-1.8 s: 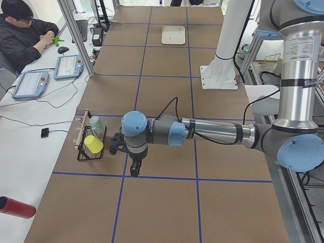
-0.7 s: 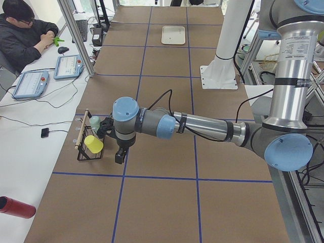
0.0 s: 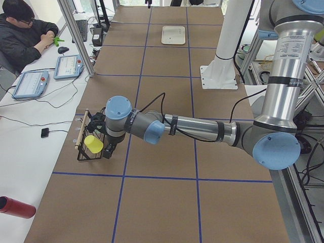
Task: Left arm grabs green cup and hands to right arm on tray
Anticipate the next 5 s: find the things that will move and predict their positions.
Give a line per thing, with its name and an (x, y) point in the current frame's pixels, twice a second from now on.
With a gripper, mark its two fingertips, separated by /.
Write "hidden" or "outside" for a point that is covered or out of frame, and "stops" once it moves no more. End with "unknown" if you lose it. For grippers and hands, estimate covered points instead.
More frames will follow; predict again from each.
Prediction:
robot's left gripper: (110, 156)/(118, 140) (96, 139)/(106, 125) (89, 127)/(96, 113) (91, 123)/(96, 110) (93, 125)/(98, 113) (94, 126)/(99, 115) (95, 126)/(100, 116) (96, 126)/(100, 117) (95, 126)/(99, 117) (95, 126)/(98, 118) (92, 124)/(96, 117)
robot's right gripper: (149, 9)/(146, 5) (145, 12)/(142, 7) (143, 15)/(140, 11) stops

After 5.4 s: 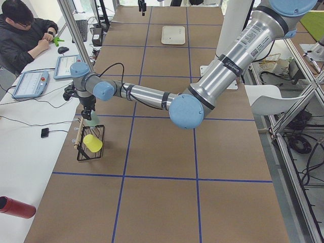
pale green cup: (92, 118) (94, 110) (95, 102) hidden hidden hidden hidden hidden hidden hidden (166, 28)
robot's left gripper: (90, 119)/(93, 111) (91, 109)/(94, 101) (93, 103)/(97, 94) (95, 95)/(97, 85) (102, 81)/(101, 71) (115, 71)/(113, 60) (131, 58)/(127, 47) (148, 57)/(145, 46) (159, 49)/(156, 38) (164, 38)/(160, 28) (166, 37)/(162, 27)
robot's right gripper: (143, 16)/(140, 12) (143, 16)/(140, 12) (142, 16)/(139, 12) (140, 20)/(138, 17) (138, 21)/(138, 20) (139, 19)/(139, 20) (143, 16)/(144, 21) (151, 17)/(151, 26) (161, 19)/(160, 30) (167, 15)/(165, 28) (170, 11)/(168, 26)

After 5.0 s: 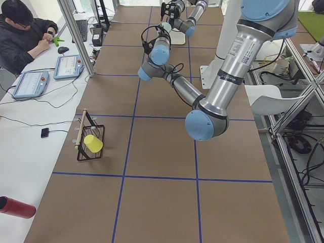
pale green cup: (166, 28) (168, 28) (170, 28) (172, 29) (173, 29) (174, 29) stops
robot's left gripper: (166, 37)/(162, 27) (169, 37)/(164, 28) (170, 38)/(166, 28) (173, 38)/(168, 28) (175, 38)/(170, 29) stops
robot's right gripper: (170, 11)/(168, 26) (169, 17)/(170, 30) (169, 16)/(172, 30) (166, 14)/(171, 28) (166, 14)/(170, 29) (167, 16)/(171, 30) (167, 17)/(171, 30) (169, 21)/(170, 29) (169, 22)/(171, 30) stops

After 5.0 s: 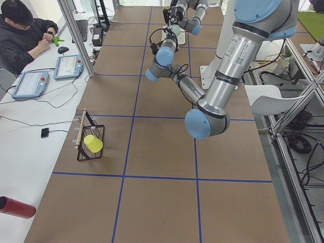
pale green cup: (175, 30) (175, 31) (176, 31) (175, 31) (170, 30) (160, 28) (151, 26) (146, 25) (144, 23) (147, 23) (150, 22)
robot's left gripper: (175, 39)/(171, 30) (175, 39)/(171, 30) (175, 39)/(171, 27) (175, 41)/(170, 27) (173, 45)/(169, 30) (167, 56)/(165, 42) (154, 64)/(155, 48) (141, 79)/(145, 64) (131, 104)/(139, 89) (124, 130)/(135, 117) (129, 154)/(138, 140)
robot's right gripper: (171, 24)/(172, 29) (172, 26)/(172, 29) (173, 27)/(173, 28) (172, 27)/(172, 27) (166, 26)/(166, 27) (157, 27)/(157, 28) (149, 23)/(149, 23) (146, 21)/(146, 22) (144, 21)/(144, 21) (144, 21)/(144, 21) (148, 21)/(148, 21)

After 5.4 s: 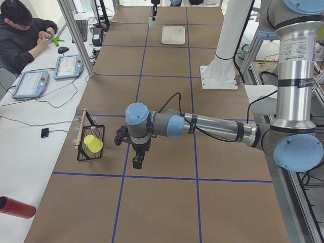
pale green cup: (153, 22) (159, 24) (166, 27) (169, 28) (171, 28) (171, 30) (172, 31) stops
robot's left gripper: (140, 167)/(147, 151) (148, 174)/(154, 157) stops
robot's right gripper: (153, 21)/(153, 21) (164, 26)/(164, 26) (168, 28)/(167, 28) (169, 29)/(169, 28) (172, 29)/(172, 28) (173, 30)/(173, 30) (172, 31)/(172, 31) (171, 33)/(171, 32) (170, 32)/(168, 26) (163, 23)/(161, 17) (157, 13)/(154, 8)

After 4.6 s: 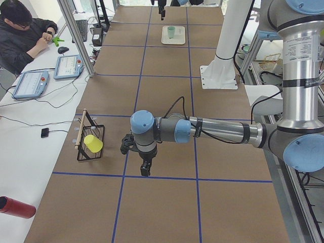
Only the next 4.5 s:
robot's right gripper: (162, 21)/(160, 15) (157, 11)/(154, 6) (159, 6)/(157, 1) stops

